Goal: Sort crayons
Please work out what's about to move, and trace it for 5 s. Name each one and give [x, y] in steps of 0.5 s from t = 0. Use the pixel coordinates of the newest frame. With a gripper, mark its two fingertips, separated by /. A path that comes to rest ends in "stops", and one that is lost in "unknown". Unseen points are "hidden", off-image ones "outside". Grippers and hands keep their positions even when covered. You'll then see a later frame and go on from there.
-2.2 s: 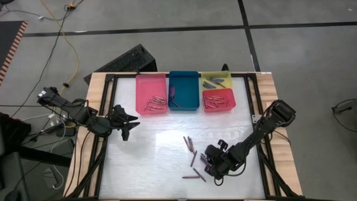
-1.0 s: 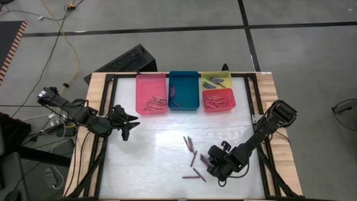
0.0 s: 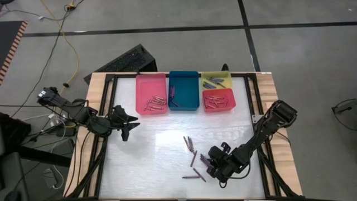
gray crayon: [207, 160] [206, 161] [206, 161] [206, 161] [205, 161] [205, 161] [205, 161] [205, 160] [200, 144] hidden [213, 84]
purple crayon: [206, 161] [201, 167] [199, 169] stops
purple crayon: [206, 164] [200, 171] stops
robot's right gripper: [208, 160]/[210, 157] [208, 160]/[210, 157] [205, 158]/[207, 155] [205, 159]/[207, 156] [204, 162]/[206, 158] [205, 161]/[207, 158] [206, 159]/[206, 158] [203, 158]/[204, 158] [198, 144]/[198, 144] [200, 115]/[200, 115] [211, 87]/[211, 87]

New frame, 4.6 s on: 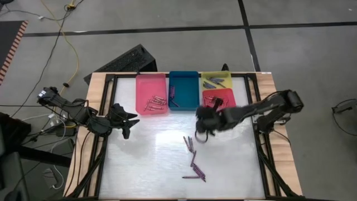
robot's right gripper: [201, 108]/[201, 108] [212, 84]/[213, 84] [216, 78]/[216, 78] [214, 79]/[214, 79] [213, 77]/[215, 77] [201, 83]/[202, 82] [193, 134]/[193, 132] [191, 151]/[190, 148] [189, 157]/[188, 155] [192, 157]/[190, 155] [186, 156]/[185, 154]

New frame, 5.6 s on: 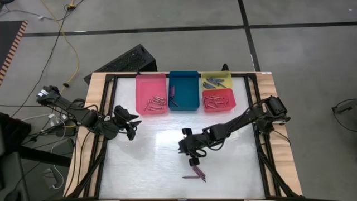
purple crayon: [187, 152] [190, 154] [193, 158] [194, 159] hidden hidden hidden hidden [176, 137] hidden [177, 92]
red-orange crayon: [186, 143] [186, 143] hidden [186, 143] [186, 143] [186, 143] hidden hidden hidden [181, 138] [181, 138]
gray crayon: hidden hidden hidden hidden [190, 144] [190, 144] hidden hidden hidden [184, 137] [184, 137]
robot's right gripper: [179, 152]/[179, 150] [183, 155]/[182, 151] [189, 162]/[184, 154] [195, 162]/[190, 153] [196, 162]/[192, 155] [196, 155]/[195, 151] [193, 153]/[193, 153] [181, 147]/[181, 147] [178, 121]/[178, 121] [183, 98]/[183, 97] [186, 91]/[186, 90]

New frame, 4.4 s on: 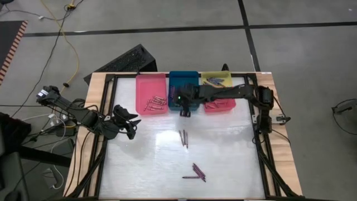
purple crayon: hidden [177, 91] [177, 97] [177, 104] stops
robot's left gripper: [139, 115]/[141, 120] [139, 116]/[141, 120] [139, 116]/[141, 120] [139, 116]/[141, 120] [139, 116]/[141, 120] [139, 117]/[142, 121] [141, 119]/[143, 123] [143, 121]/[145, 125] [140, 121]/[142, 126] stops
robot's right gripper: [182, 101]/[182, 101] [186, 90]/[186, 90] [185, 91]/[185, 90] [185, 92]/[187, 89] [186, 123]/[188, 119] [196, 156]/[197, 152] [199, 166]/[202, 161] [201, 165]/[204, 161] [199, 169]/[201, 165] [202, 163]/[205, 159] [198, 169]/[199, 164]

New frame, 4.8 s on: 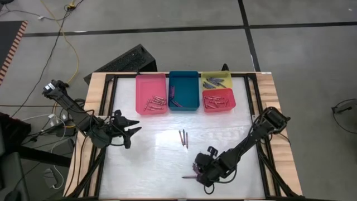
purple crayon: [199, 169] [199, 169] [199, 169] [199, 170] [199, 171] [200, 166] [208, 140] [215, 120] [219, 112] stops
purple crayon: [199, 172] [199, 172] [199, 172] [199, 172] [199, 173] [199, 167] [206, 142] [213, 122] [216, 114] stops
purple crayon: [199, 175] [199, 175] [199, 175] [199, 175] [200, 175] [200, 170] [207, 145] [214, 124] [218, 116] stops
robot's right gripper: [198, 167]/[200, 162] [200, 168]/[202, 164] [197, 170]/[199, 165] [198, 177]/[199, 171] [200, 175]/[202, 170] [201, 165]/[203, 161] [197, 147]/[199, 142] [207, 135]/[209, 130] [229, 122]/[234, 120] [230, 116]/[234, 115] [224, 111]/[228, 109]

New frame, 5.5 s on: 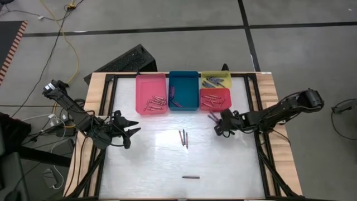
purple crayon: [215, 118] [213, 120] [213, 121] [213, 121] [213, 121] [213, 121] [211, 123] [206, 124] [202, 125] [202, 125] [193, 135]
purple crayon: [214, 119] [202, 125] [194, 129] [187, 132] stops
purple crayon: hidden hidden hidden hidden hidden hidden [210, 118] [209, 118] [208, 119] [209, 118] [199, 125]
robot's right gripper: [216, 123]/[219, 121] [215, 127]/[218, 125] [222, 117]/[226, 115] [226, 110]/[230, 108] [228, 109]/[232, 108] [224, 112]/[228, 111] [214, 126]/[217, 123] [211, 123]/[214, 121] [209, 124]/[213, 122] [211, 124]/[211, 124] [202, 132]/[202, 132]

